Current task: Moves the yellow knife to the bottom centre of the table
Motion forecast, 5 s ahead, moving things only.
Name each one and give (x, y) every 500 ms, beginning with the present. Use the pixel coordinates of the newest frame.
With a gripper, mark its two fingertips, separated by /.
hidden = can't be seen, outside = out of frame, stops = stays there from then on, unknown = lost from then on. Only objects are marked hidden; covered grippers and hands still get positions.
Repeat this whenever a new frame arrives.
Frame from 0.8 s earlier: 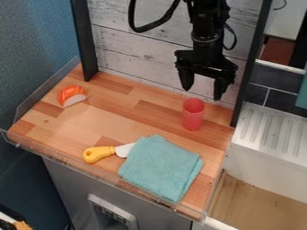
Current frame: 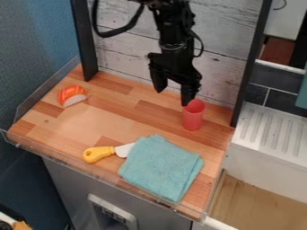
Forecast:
yellow-handled toy knife: (113, 151) (113, 151) (113, 151) (113, 151) (113, 151) (115, 145) (113, 134) (112, 120) (116, 105) (121, 92) (127, 91)
black robot gripper: (159, 92)/(185, 106) (129, 100)/(150, 118) (106, 111)/(124, 131) (94, 125)/(109, 146) (87, 140)/(100, 162) (91, 146)/(98, 159) (91, 139)/(97, 150) (87, 132)/(100, 139) (100, 121)/(117, 121) (117, 110)/(136, 103) (133, 110)/(146, 99)

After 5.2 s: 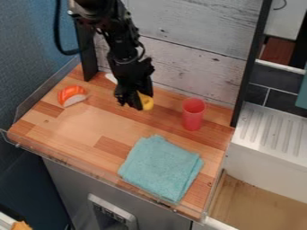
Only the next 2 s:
yellow-handled toy knife: (130, 91) (143, 97) (148, 100) stops
black robot gripper: (140, 110)/(149, 98) (153, 114)/(160, 102) (158, 117)/(166, 105) (156, 124)/(167, 107) (157, 113)/(171, 94)

